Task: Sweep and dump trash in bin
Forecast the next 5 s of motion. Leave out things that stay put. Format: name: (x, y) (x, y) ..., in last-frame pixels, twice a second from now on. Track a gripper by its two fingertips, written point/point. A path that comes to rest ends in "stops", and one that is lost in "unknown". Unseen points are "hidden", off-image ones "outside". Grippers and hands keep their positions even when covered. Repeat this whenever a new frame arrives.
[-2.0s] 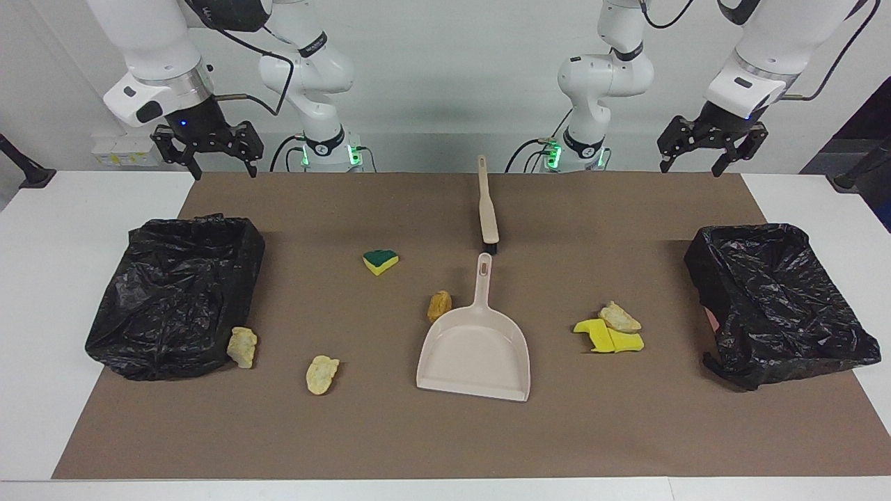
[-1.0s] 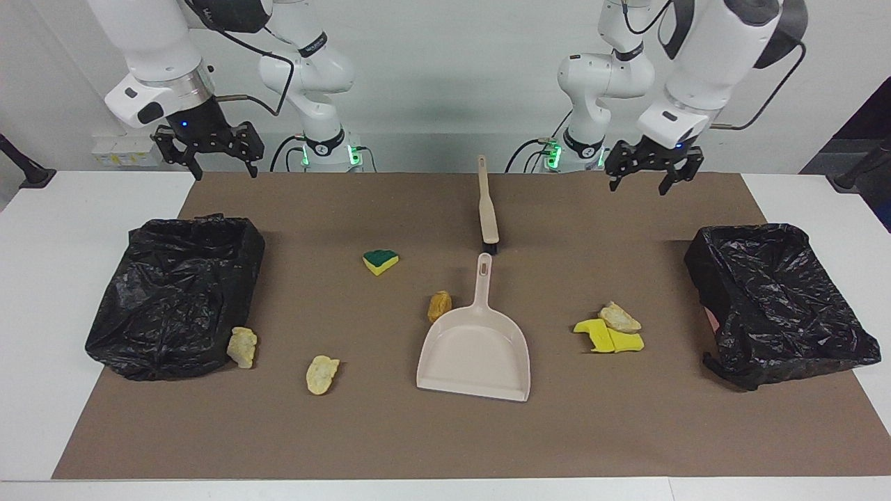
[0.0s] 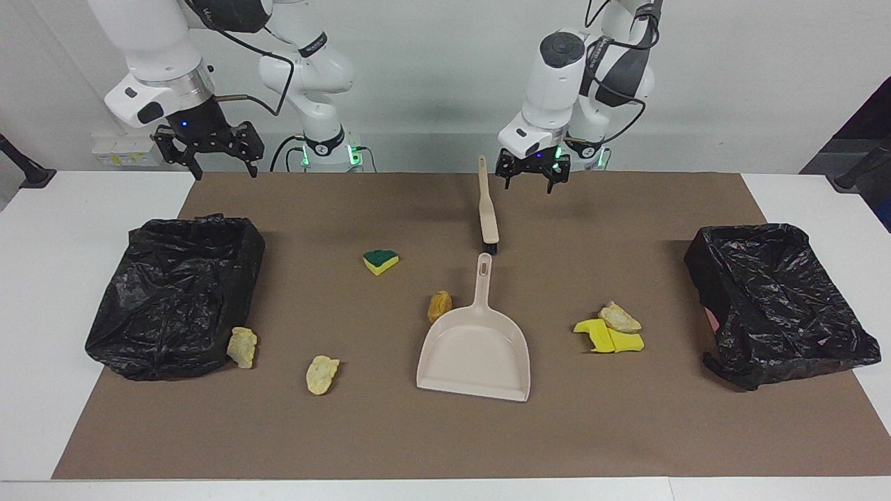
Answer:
beige hand brush: (487, 214) (487, 214) (487, 214) (488, 215) (506, 223) (579, 246) (631, 272) (664, 310) (672, 320) (666, 321) (653, 314)
robot's left gripper: (484, 189)/(519, 193) (467, 182)/(500, 186) (467, 186)/(497, 190) (478, 191)/(487, 192) (502, 198)/(512, 199) (573, 211)/(584, 212) (648, 255)/(660, 255) (657, 285)/(669, 285) (656, 287)/(668, 288) (647, 285)/(658, 286) (634, 277)/(645, 278)
robot's right gripper: (202, 177)/(253, 174) (202, 177)/(253, 174) (203, 177)/(254, 174) (241, 191)/(291, 187) (290, 223)/(337, 218) (368, 241)/(412, 239) (434, 255)/(474, 258) (459, 275)/(492, 278) (464, 277)/(491, 279) (463, 283)/(489, 285) (468, 289)/(486, 290)

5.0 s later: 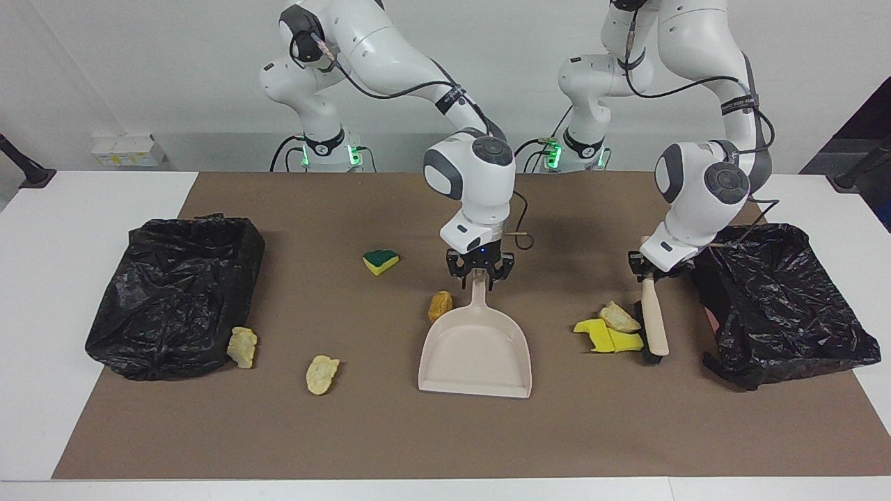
beige hand brush: (651, 313) (623, 301) (624, 301) (624, 299) (609, 298) (570, 293) (584, 292) (618, 296) (561, 289) (546, 285) (559, 284)
beige dustpan: (476, 345) (473, 346) (453, 344) (452, 322) (449, 310) (473, 294) (475, 294) (474, 293) (454, 284) stops
notched yellow sponge piece: (594, 334) (573, 325) (572, 324) (572, 324) (563, 323) (528, 310) (530, 312) (530, 312) (521, 313) (507, 311) (509, 313)
yellow sponge piece: (625, 341) (602, 332) (601, 331) (601, 331) (591, 329) (553, 319) (560, 323) (561, 323) (546, 322) (530, 319) (538, 321)
striped croissant: (620, 317) (595, 308) (594, 308) (594, 308) (583, 304) (548, 294) (557, 296) (552, 295) (539, 292) (523, 289) (534, 294)
robot's left gripper: (632, 276)/(643, 277) (609, 270)/(620, 270) (606, 272)/(616, 270) (604, 270)/(614, 268) (590, 269)/(600, 268) (555, 261)/(565, 261) (583, 264)/(593, 263) (582, 267)/(591, 266) (545, 261)/(555, 260) (528, 256)/(538, 255) (568, 258)/(577, 256)
robot's right gripper: (470, 289)/(485, 290) (459, 288)/(472, 287) (410, 282)/(423, 277) (405, 279)/(414, 270) (397, 291)/(400, 280) (426, 285)/(426, 274) (427, 285)/(427, 274) (423, 281)/(424, 270) (403, 274)/(405, 263) (406, 275)/(408, 264) (417, 277)/(418, 266)

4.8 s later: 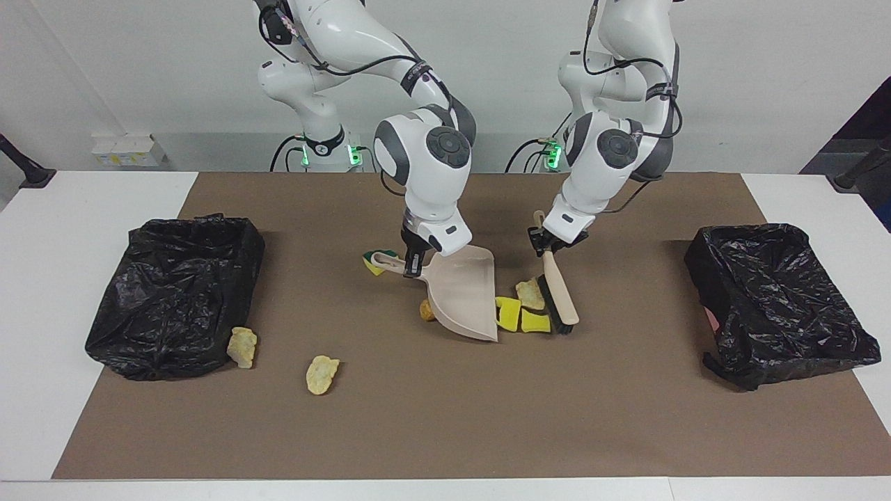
beige hand brush: (555, 284) (566, 285) (578, 293) (557, 289) (534, 280) (519, 274) (537, 270) (564, 284) (560, 292) (527, 279) (511, 269)
beige dustpan: (458, 288) (458, 288) (460, 298) (474, 294) (475, 294) (475, 291) (467, 291) (433, 308) (437, 306) (458, 301) (470, 299)
notched yellow sponge piece: (508, 313) (510, 313) (522, 319) (524, 316) (519, 316) (512, 313) (515, 304) (512, 313) (512, 313) (498, 306) (483, 300)
yellow sponge piece: (536, 321) (541, 320) (553, 317) (542, 314) (526, 312) (523, 317) (518, 316) (537, 331) (536, 326) (514, 316) (494, 309)
striped croissant: (530, 294) (541, 295) (540, 293) (532, 291) (518, 289) (496, 288) (485, 287) (453, 302) (457, 301) (471, 295) (465, 287)
golden-brown bread roll: (430, 308) (430, 308) (429, 309) (437, 306) (437, 305) (437, 305) (432, 309) (395, 322) (386, 324) stops
robot's left gripper: (553, 255)/(563, 254) (573, 258)/(582, 257) (560, 266)/(570, 265) (541, 263)/(550, 262) (511, 254)/(520, 253) (499, 245)/(509, 246) (523, 238)/(533, 241) (563, 267)/(573, 269) (548, 265)/(557, 266) (518, 248)/(527, 249) (501, 240)/(511, 242)
robot's right gripper: (411, 276)/(413, 265) (427, 274)/(428, 263) (411, 283)/(413, 273) (428, 283)/(429, 272) (427, 282)/(429, 271) (427, 278)/(428, 268) (419, 278)/(421, 267) (374, 292)/(377, 281) (386, 289)/(389, 278) (409, 288)/(410, 277) (418, 292)/(419, 281)

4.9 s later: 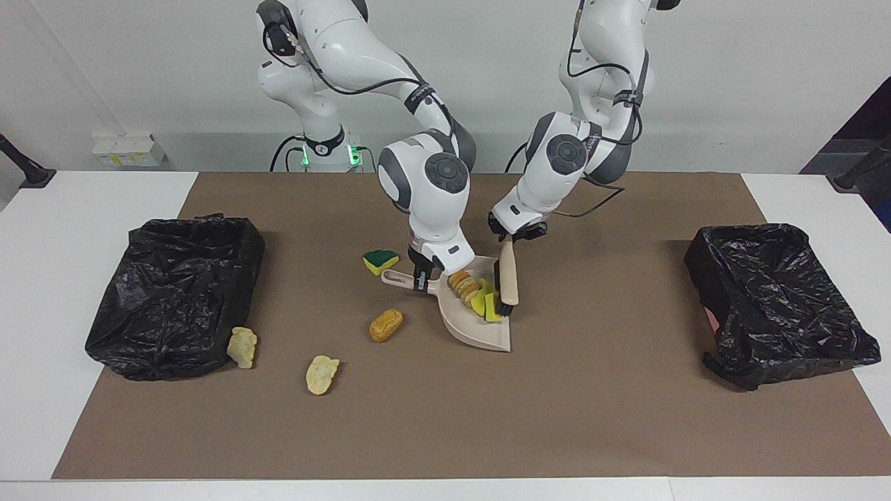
beige hand brush: (507, 270) (528, 267) (518, 252) (505, 239) (499, 233) stops
beige dustpan: (471, 299) (469, 298) (408, 290) (346, 283) (272, 275) (152, 258) (114, 264) (79, 266) (52, 247) (106, 255) (196, 269)
notched yellow sponge piece: (482, 301) (487, 298) (428, 289) (367, 282) (294, 275) (178, 263) (178, 283) (182, 300) (173, 299) (173, 299) hidden
yellow sponge piece: (493, 308) (501, 313) (441, 307) (381, 302) (307, 296) (188, 286) (171, 302) (162, 316) stops
striped croissant: (465, 287) (465, 287) (406, 277) (347, 269) (277, 261) (163, 246) (176, 264) (192, 279) (188, 278) (188, 278) hidden
robot's left gripper: (501, 240)/(510, 242) (516, 237)/(526, 238) (515, 224)/(525, 223) (489, 211)/(499, 211) (488, 207)/(498, 207) (486, 204)/(495, 204) (487, 206)/(496, 206) (482, 209)/(500, 208) (487, 220)/(521, 218) (545, 236)/(581, 234) (617, 229)/(656, 231)
robot's right gripper: (418, 291)/(420, 280) (414, 290)/(416, 278) (363, 290)/(365, 278) (265, 279)/(268, 266) (144, 260)/(149, 247) (45, 244)/(52, 231) (32, 240)/(40, 226) outside outside (46, 225)/(54, 212) (140, 252)/(148, 240)

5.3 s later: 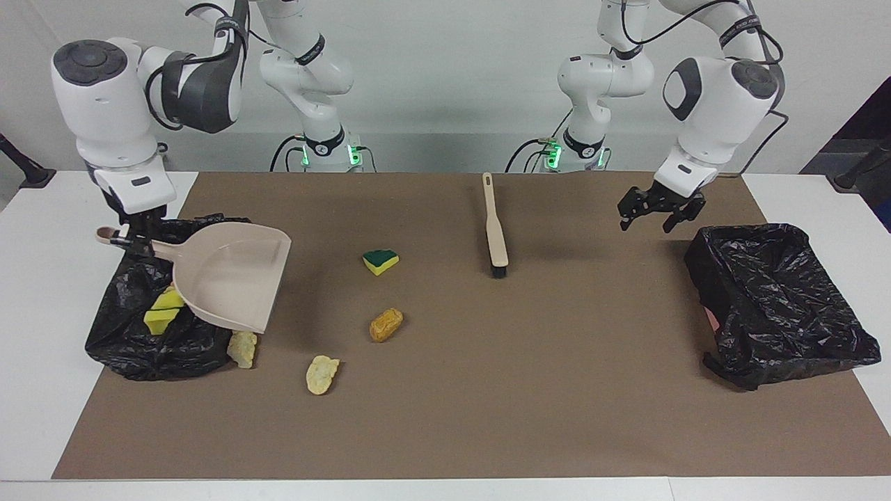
beige dustpan: (224, 271) (344, 295) (404, 307) (436, 319) (443, 326) (458, 353) stops
robot's left gripper: (647, 217)/(688, 218) (669, 192)/(715, 194) (675, 175)/(722, 177) (677, 166)/(724, 169) (678, 166)/(725, 169) (678, 166)/(725, 169) (676, 166)/(724, 169) (679, 166)/(726, 169) (678, 166)/(726, 169) (660, 201)/(710, 205) (559, 256)/(606, 262)
robot's right gripper: (196, 262)/(204, 250) (283, 255)/(294, 246) (363, 251)/(376, 247) (423, 268)/(436, 266) (450, 303)/(463, 302) (444, 297)/(476, 295) (431, 247)/(472, 246) (453, 214)/(491, 210) (472, 208)/(507, 205) (471, 203)/(503, 201) (475, 200)/(499, 198)

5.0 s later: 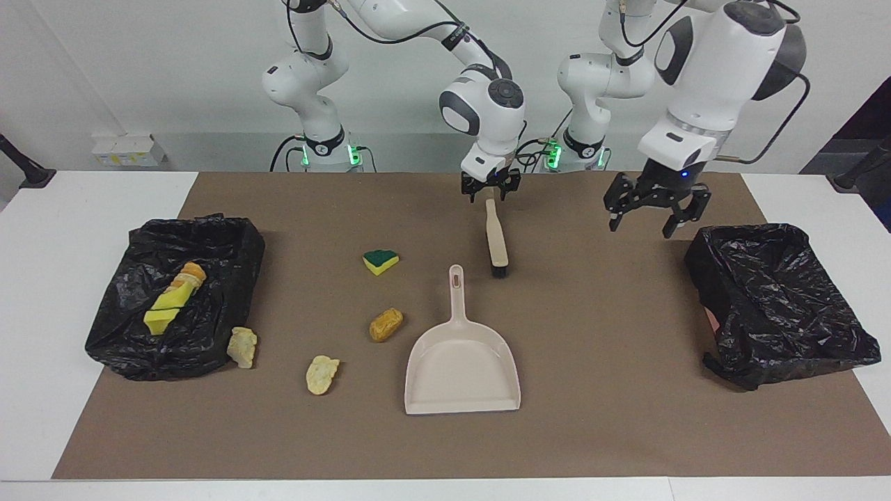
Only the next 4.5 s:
beige hand brush: (496, 235) (496, 235) hidden hidden (433, 220) (358, 251) (303, 287) (262, 326) (278, 331) (271, 326)
beige dustpan: (461, 359) (461, 359) (461, 359) (461, 359) (466, 361) (483, 357) (510, 338) (530, 312) stops
robot's left gripper: (564, 254)/(610, 259) (475, 293)/(518, 297) (454, 300)/(495, 304) (449, 308)/(483, 311) (468, 314)/(470, 314) (519, 311)/(520, 312) (562, 288)/(563, 289) (568, 272)/(575, 279) (558, 253)/(587, 279) (567, 267)/(577, 276)
robot's right gripper: (475, 200)/(499, 199) (483, 198)/(493, 198) (481, 190)/(490, 190) (462, 173)/(471, 173) (411, 172)/(421, 173) (358, 215)/(369, 217) (280, 257)/(291, 259) (264, 282)/(275, 284) (298, 281)/(308, 284) (274, 273)/(284, 276)

